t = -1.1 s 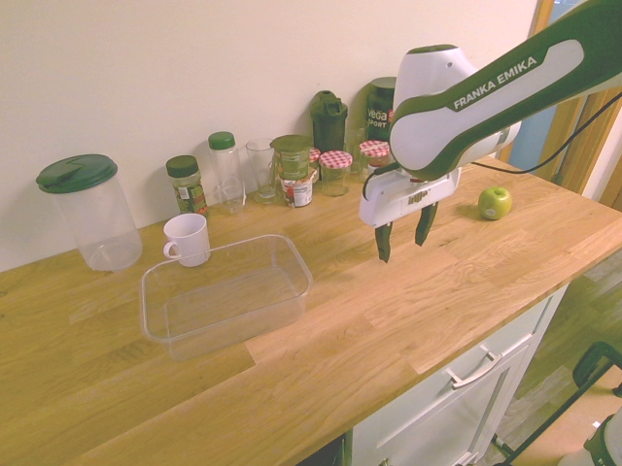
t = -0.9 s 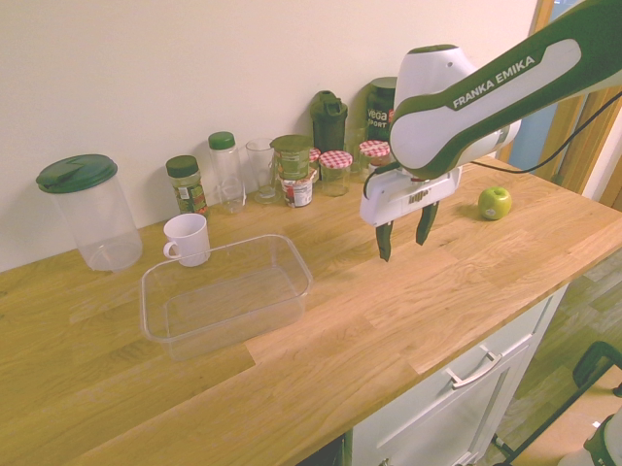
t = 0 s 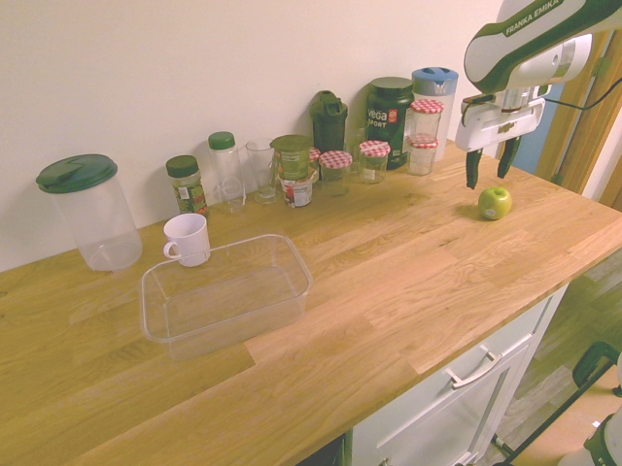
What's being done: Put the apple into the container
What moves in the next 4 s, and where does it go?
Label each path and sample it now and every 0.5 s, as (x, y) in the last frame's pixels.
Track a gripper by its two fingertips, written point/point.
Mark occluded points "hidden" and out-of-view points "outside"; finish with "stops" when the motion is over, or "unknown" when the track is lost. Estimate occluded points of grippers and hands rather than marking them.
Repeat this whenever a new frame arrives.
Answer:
green apple: (495, 203) (495, 203) (495, 203) (492, 205) (472, 183) (399, 191) (308, 223) (243, 269) (236, 285)
robot gripper: (471, 188)/(502, 178) (484, 205)/(504, 190) (480, 215)/(501, 197) (478, 216)/(497, 200) (457, 195)/(478, 176) (383, 207)/(406, 181) (291, 243)/(317, 211) (224, 290)/(254, 256) (219, 306)/(247, 273)

